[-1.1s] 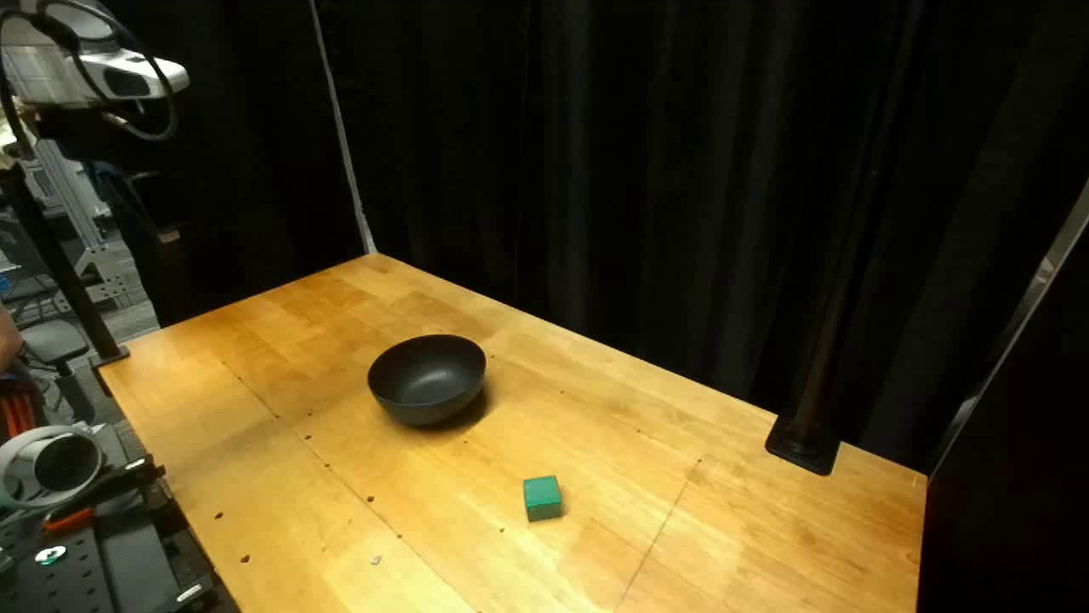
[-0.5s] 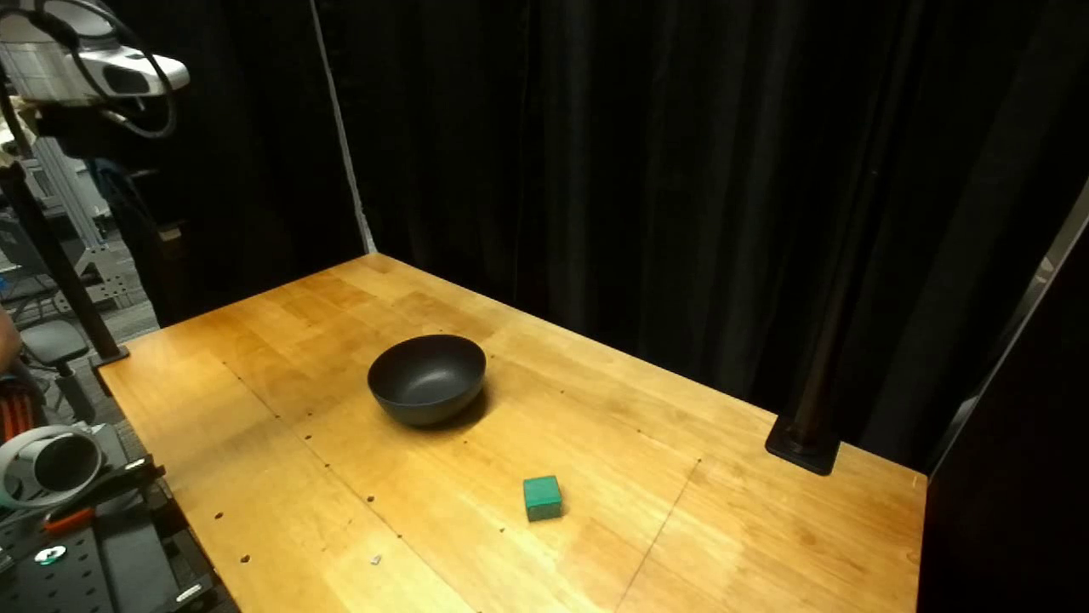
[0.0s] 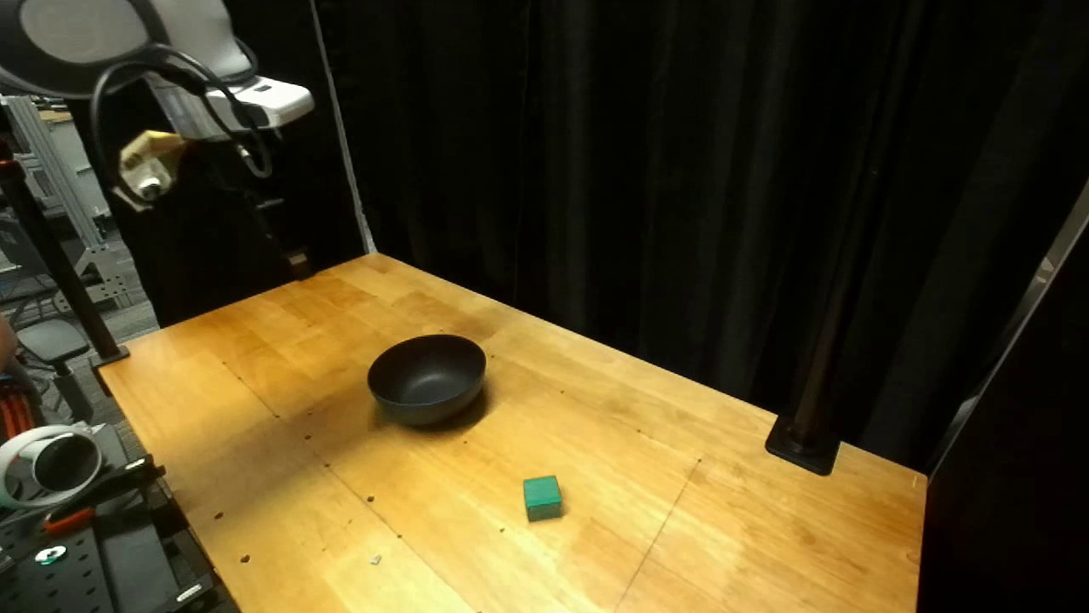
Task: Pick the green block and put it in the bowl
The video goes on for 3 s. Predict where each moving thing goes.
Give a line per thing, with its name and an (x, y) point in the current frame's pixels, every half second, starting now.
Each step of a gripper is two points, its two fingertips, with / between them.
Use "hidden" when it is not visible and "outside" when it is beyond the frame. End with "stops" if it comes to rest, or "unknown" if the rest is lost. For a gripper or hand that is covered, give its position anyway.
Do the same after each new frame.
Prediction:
green block: (543, 497) (543, 497) (543, 497) (543, 497) (527, 467) (498, 410) (469, 353)
gripper: (307, 276)/(290, 251) (468, 330)/(463, 296) (545, 421)/(558, 372) (534, 493)/(561, 439) (529, 522)/(555, 480) (532, 509)/(555, 477) (494, 382)/(518, 355)

